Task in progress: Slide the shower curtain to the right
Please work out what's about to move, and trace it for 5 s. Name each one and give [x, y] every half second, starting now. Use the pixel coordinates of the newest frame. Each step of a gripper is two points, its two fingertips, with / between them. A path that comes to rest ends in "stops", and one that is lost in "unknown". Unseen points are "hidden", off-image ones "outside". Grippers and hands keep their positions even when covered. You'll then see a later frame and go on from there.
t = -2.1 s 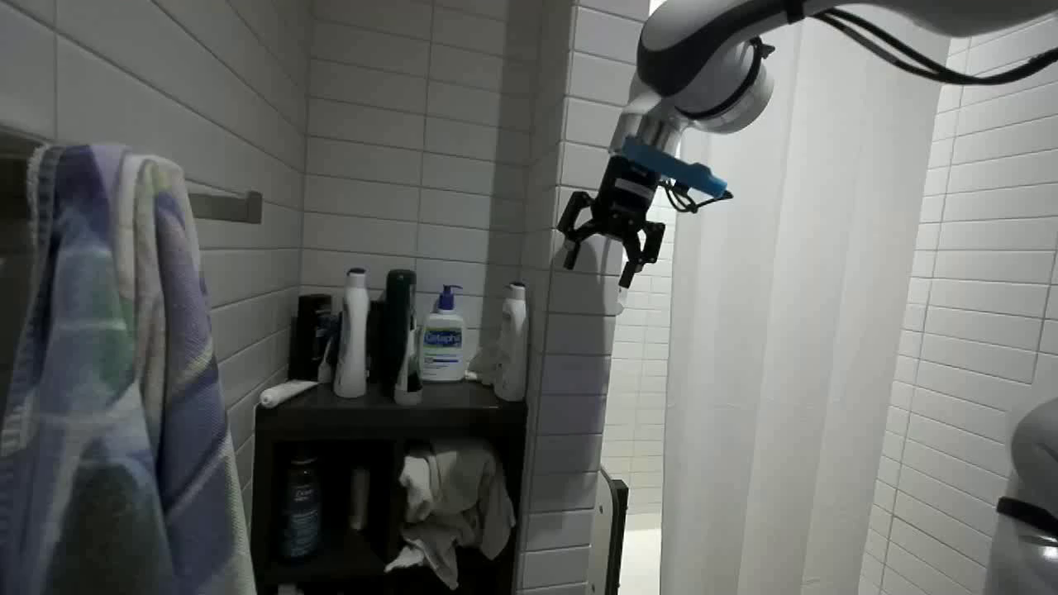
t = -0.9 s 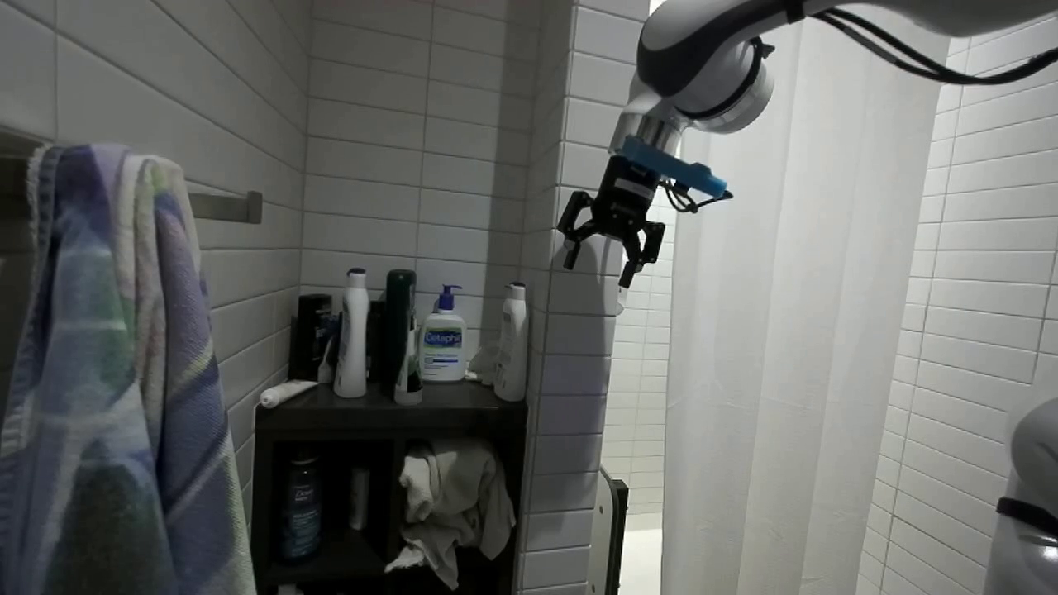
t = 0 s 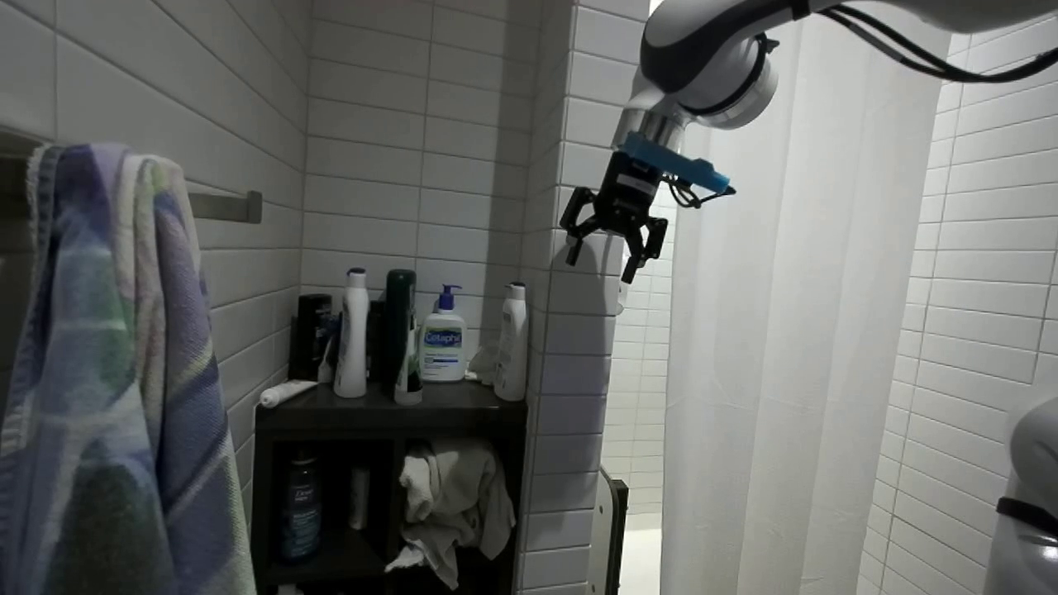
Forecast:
black robot gripper: [570, 264]/[627, 283] [599, 243]/[659, 261] [653, 191]/[714, 210] [687, 126]/[748, 150] [724, 87]/[780, 113] [761, 48]/[813, 76] [783, 20]/[830, 47] [767, 7]/[815, 23] [762, 0]/[811, 9] [759, 0]/[810, 4] [750, 0]/[801, 10]

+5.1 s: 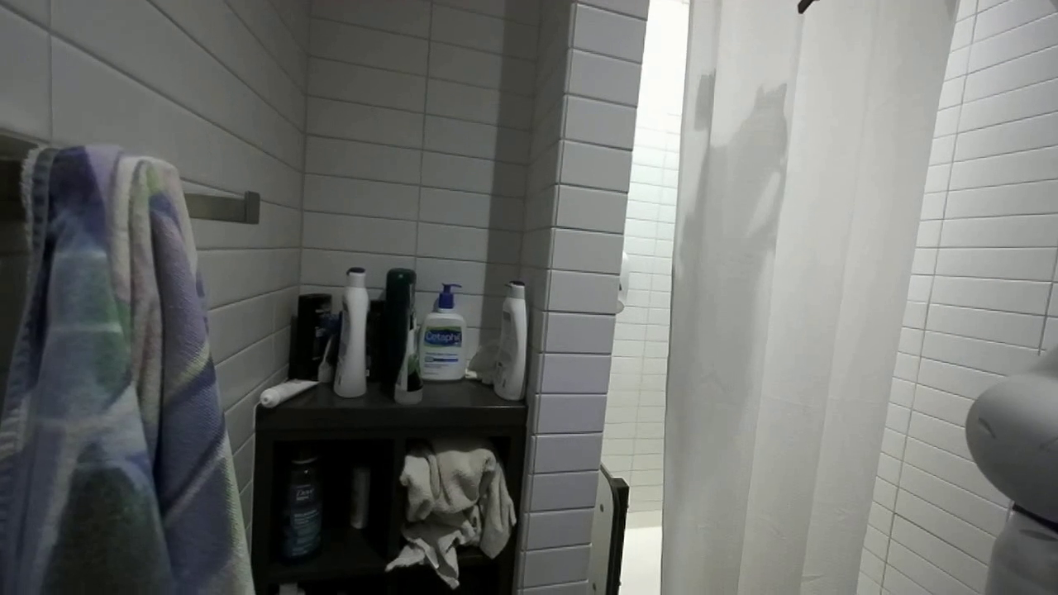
black robot gripper: [749, 0]/[800, 12] [743, 0]/[791, 13] [739, 1]/[785, 15] [733, 4]/[775, 23] [722, 2]/[763, 19] [696, 0]/[735, 12] [684, 5]/[721, 18] [680, 12]/[717, 31] [687, 21]/[712, 33] [697, 31]/[708, 33] [720, 38]/[726, 38]

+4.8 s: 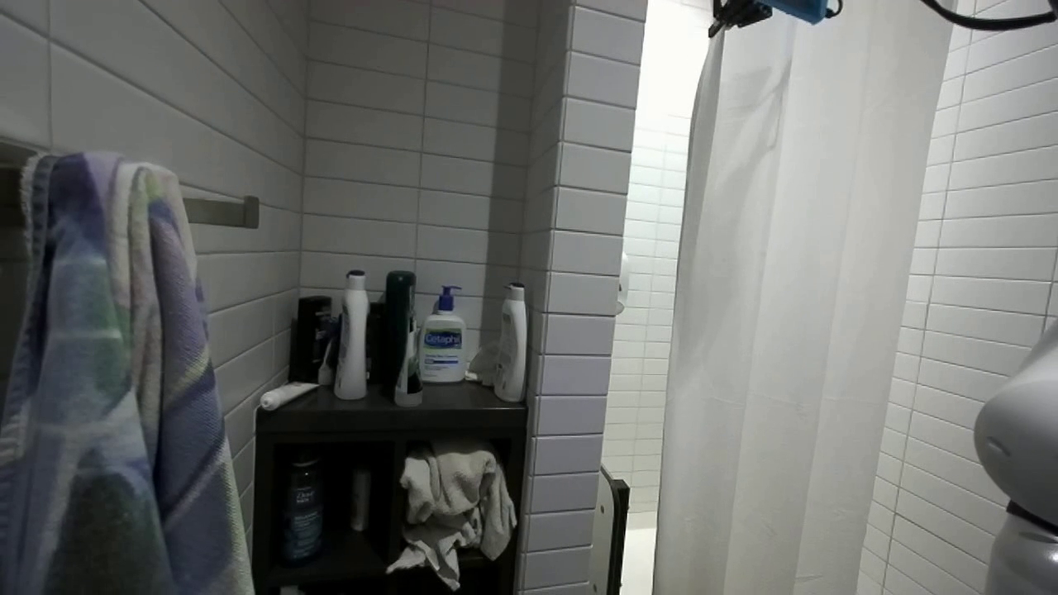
white shower curtain: [797, 286] [809, 288] [841, 296] [869, 298] [896, 299] [919, 302] [921, 314] stops
black robot gripper: [709, 35]/[716, 35] [738, 41]/[745, 41] [805, 41]/[812, 41] [854, 48]/[861, 48] [903, 54]/[910, 55] [945, 61]/[951, 63] [955, 65]/[962, 66] [952, 66]/[958, 68] [948, 74]/[955, 76] [950, 92]/[957, 93] [949, 103]/[957, 105]

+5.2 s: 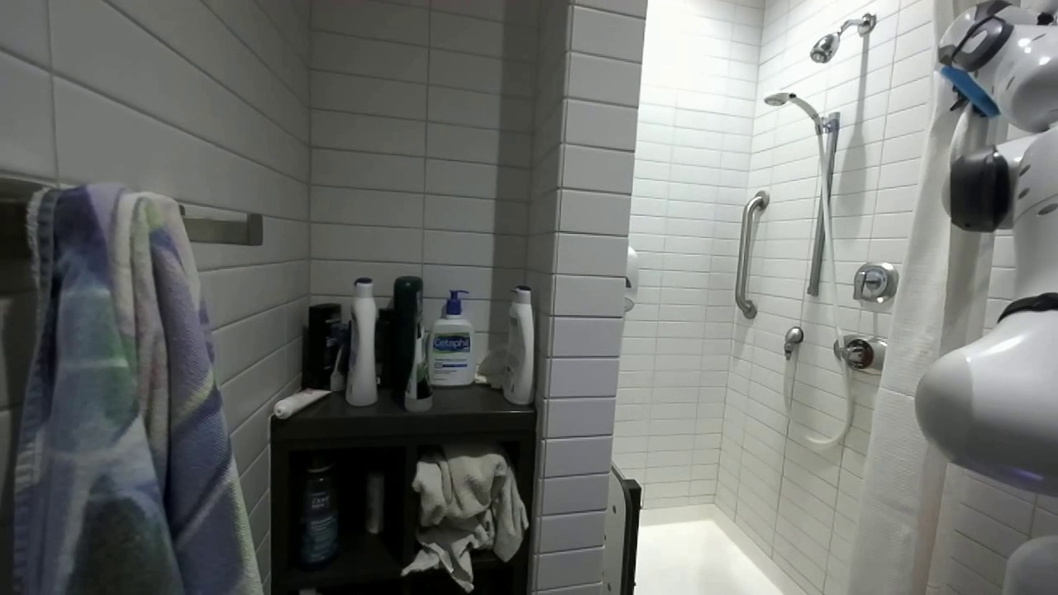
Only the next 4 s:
black robot gripper: [949, 107]/[957, 109] [935, 109]/[965, 119] [906, 104]/[954, 126] [920, 82]/[965, 105] [928, 77]/[972, 100] [923, 88]/[964, 112] [902, 120]/[940, 143] [875, 166]/[914, 182] [856, 205]/[898, 217]

